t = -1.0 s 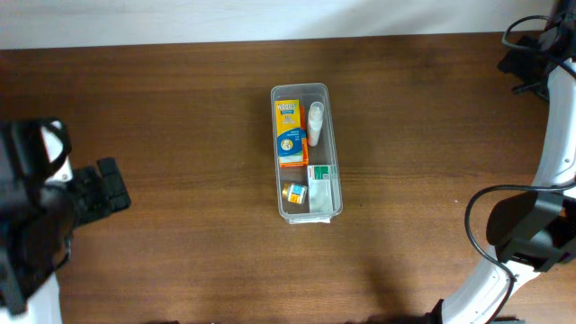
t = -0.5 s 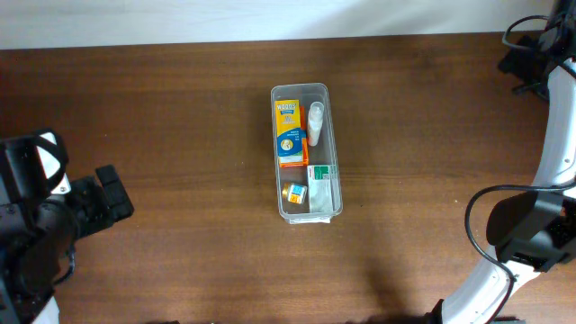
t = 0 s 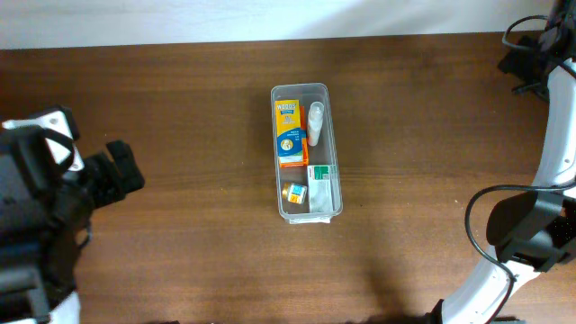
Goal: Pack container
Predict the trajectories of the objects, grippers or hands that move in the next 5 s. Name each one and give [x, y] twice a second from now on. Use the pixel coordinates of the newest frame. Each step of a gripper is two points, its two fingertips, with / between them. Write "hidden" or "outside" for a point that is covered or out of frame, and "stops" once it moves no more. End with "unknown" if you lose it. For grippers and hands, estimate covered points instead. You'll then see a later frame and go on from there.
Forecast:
robot's left gripper: [69, 173]/[128, 152] [103, 179]/[157, 167] [125, 196]/[174, 188] [127, 208]/[176, 200] [133, 211]/[180, 203] stops
robot's right gripper: [515, 69]/[557, 98] [516, 69]/[557, 97] [516, 69]/[557, 97] [516, 69]/[557, 98] [516, 69]/[557, 97] [516, 69]/[557, 97] [516, 69]/[557, 97] [516, 69]/[557, 97] [516, 69]/[558, 98] [572, 50]/outside [518, 136]/[567, 173]

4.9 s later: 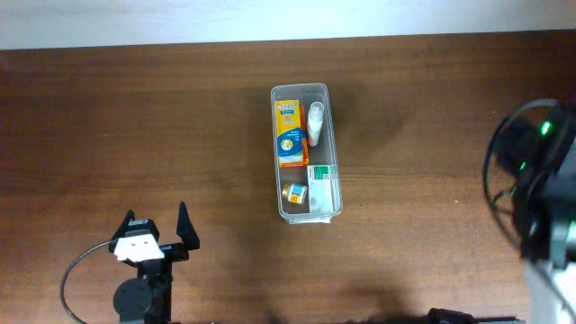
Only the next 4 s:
robot's right gripper: [517, 129]/[567, 164] [495, 157]/[549, 180] [446, 175]/[498, 184] [444, 182]/[497, 188] [435, 183]/[485, 189] [417, 193]/[464, 197] stops

